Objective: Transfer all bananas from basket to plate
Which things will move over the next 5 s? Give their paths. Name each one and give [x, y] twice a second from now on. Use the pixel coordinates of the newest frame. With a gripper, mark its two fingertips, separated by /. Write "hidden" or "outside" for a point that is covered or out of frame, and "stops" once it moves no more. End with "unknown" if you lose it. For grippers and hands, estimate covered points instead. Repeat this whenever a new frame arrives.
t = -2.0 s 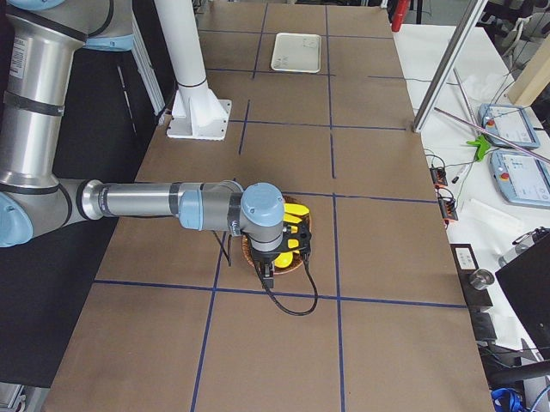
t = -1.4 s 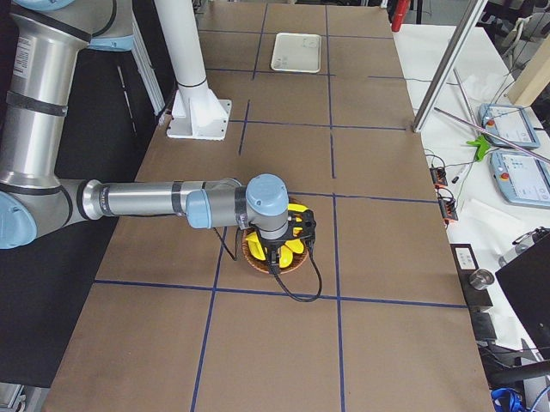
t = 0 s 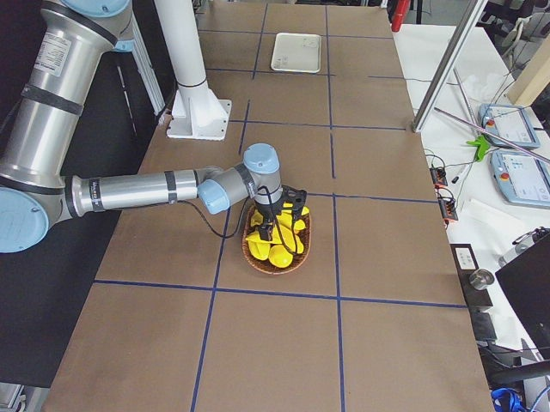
curved yellow banana: [287, 236] [287, 236] [287, 236] [287, 235] [286, 233] [291, 220] [300, 197] [309, 173] [319, 152] [324, 130] [319, 108]
robot's left gripper: outside/[286, 2] outside/[285, 2] outside/[285, 2] outside/[285, 2] outside/[285, 2] outside/[285, 2] outside/[288, 4] outside/[304, 2] [310, 13]/[308, 17] [304, 32]/[304, 35] [306, 39]/[309, 38]
robot's right gripper: [278, 216]/[270, 239] [273, 219]/[266, 241] [272, 220]/[267, 240] [274, 222]/[270, 239] [273, 226]/[271, 237] [276, 216]/[274, 225] [284, 194]/[283, 204] [301, 170]/[302, 179] [310, 149]/[311, 159] [313, 125]/[313, 134] [306, 102]/[306, 112]

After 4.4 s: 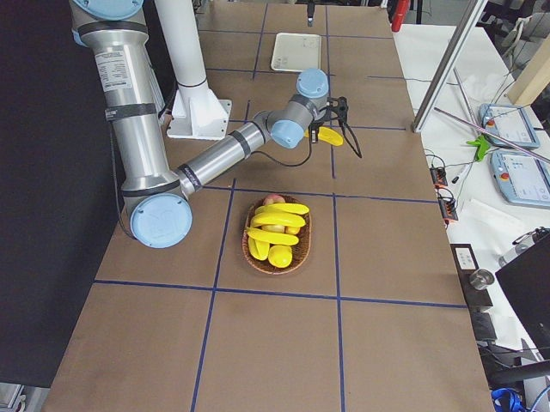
curved yellow banana: [326, 136] [320, 114] [314, 98] [308, 86] [302, 74] [299, 71] [296, 69] [296, 69] [296, 69] [296, 68] [300, 64]
robot's left gripper: [306, 27]/[305, 31] [305, 38]/[306, 38] [302, 45]/[308, 43] [295, 60]/[305, 57] [293, 66]/[305, 64] [294, 71]/[306, 69] [291, 75]/[302, 74] [291, 78]/[297, 78] [292, 78]/[296, 78] [293, 78]/[297, 78] [298, 75]/[302, 75]
robot's right gripper: [313, 130]/[313, 139] [308, 109]/[308, 118] [301, 87]/[301, 96] [294, 74]/[293, 84] [288, 69]/[288, 78] [282, 65]/[282, 74] [281, 63]/[281, 72] [281, 63]/[281, 73] [281, 61]/[281, 74] [280, 56]/[280, 78] [281, 61]/[281, 83]

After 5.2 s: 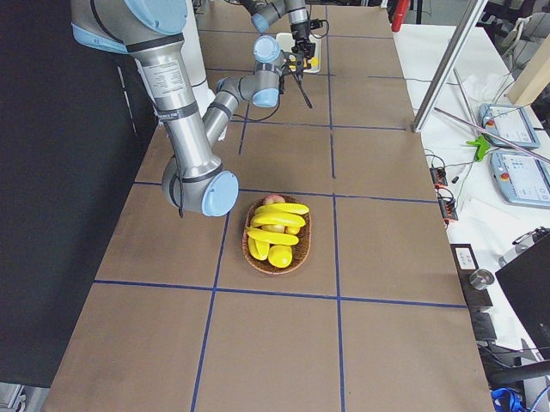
curved yellow banana: [303, 62] [301, 52] [299, 42] [299, 37] stops
robot's left gripper: [302, 72]/[306, 72] [298, 58]/[302, 58] [293, 49]/[296, 50] [300, 43]/[302, 45] [301, 44]/[303, 46] [301, 41]/[303, 43] [300, 36]/[304, 40] [303, 23]/[307, 26] stops
robot's right gripper: [283, 66]/[283, 89] [291, 88]/[289, 108] [292, 113]/[293, 131] [285, 130]/[290, 148] [283, 133]/[288, 151] [283, 134]/[288, 152] [284, 134]/[289, 152] [283, 143]/[287, 161] [274, 166]/[280, 186] [267, 197]/[274, 220] [266, 213]/[269, 238]

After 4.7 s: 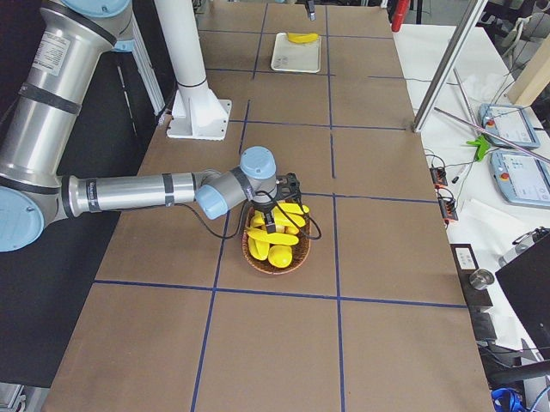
slender yellow banana: [272, 237] [272, 237] [272, 237] [272, 237] [273, 237] [274, 237] [274, 237] [279, 237] [284, 234] [297, 200] [309, 167]
robot's right gripper: [265, 205]/[271, 229] [267, 215]/[268, 241] [263, 221]/[262, 247] [259, 229]/[257, 254] [259, 227]/[258, 249] [259, 230]/[259, 244] [260, 231]/[260, 242] [261, 230]/[261, 240] [269, 231]/[268, 242] [280, 209]/[280, 220] [298, 168]/[300, 178]

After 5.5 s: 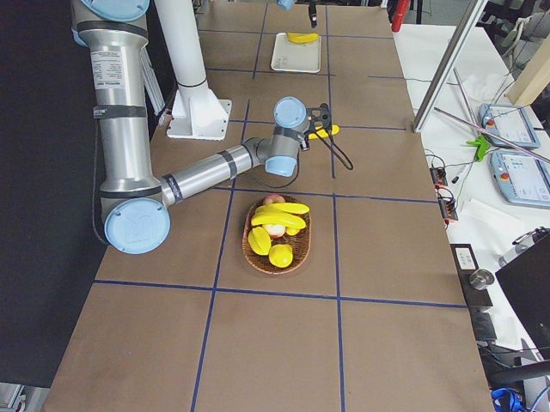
slender yellow banana: [321, 133] [319, 117] [317, 102] [313, 90] [309, 83] [307, 80] [304, 77] stops
robot's left gripper: [309, 32]/[311, 31] [315, 38]/[320, 34] [311, 55]/[318, 51] [309, 61]/[318, 58] [308, 68]/[320, 65] [303, 75]/[315, 72] [298, 81]/[309, 79] [302, 84]/[306, 82] stops
robot's right gripper: [304, 130]/[306, 140] [303, 110]/[304, 120] [302, 95]/[303, 104] [298, 87]/[299, 96] [292, 78]/[292, 87] [288, 73]/[288, 82] [287, 72]/[288, 80] [288, 71]/[288, 80] [288, 72]/[288, 80] [286, 65]/[287, 84] [285, 61]/[285, 83]

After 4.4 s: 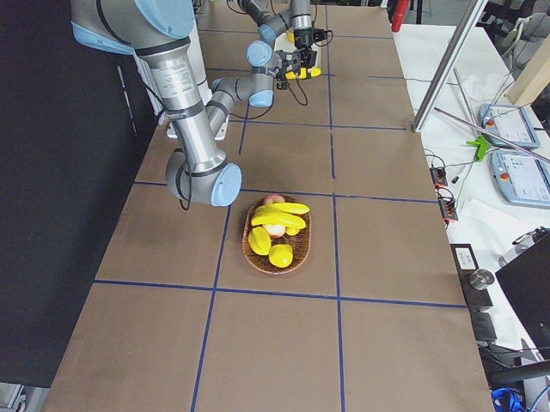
slender yellow banana: [303, 74] [302, 74] [302, 74] [303, 65] [303, 56] [302, 48] [302, 40] stops
robot's left gripper: [302, 83]/[306, 82] [301, 83]/[305, 82] [301, 82]/[305, 82] [305, 75]/[309, 75] [299, 62]/[302, 63] [295, 51]/[296, 53] [299, 45]/[300, 47] [301, 45]/[304, 47] [301, 47]/[304, 48] [301, 40]/[306, 45] [305, 33]/[309, 37]
robot's right gripper: [287, 67]/[288, 83] [285, 61]/[285, 83] [288, 66]/[287, 89] [294, 88]/[291, 110] [287, 108]/[287, 127] [279, 130]/[284, 148] [277, 138]/[283, 156] [277, 138]/[283, 156] [277, 137]/[283, 155] [277, 137]/[283, 155] [273, 141]/[280, 159]

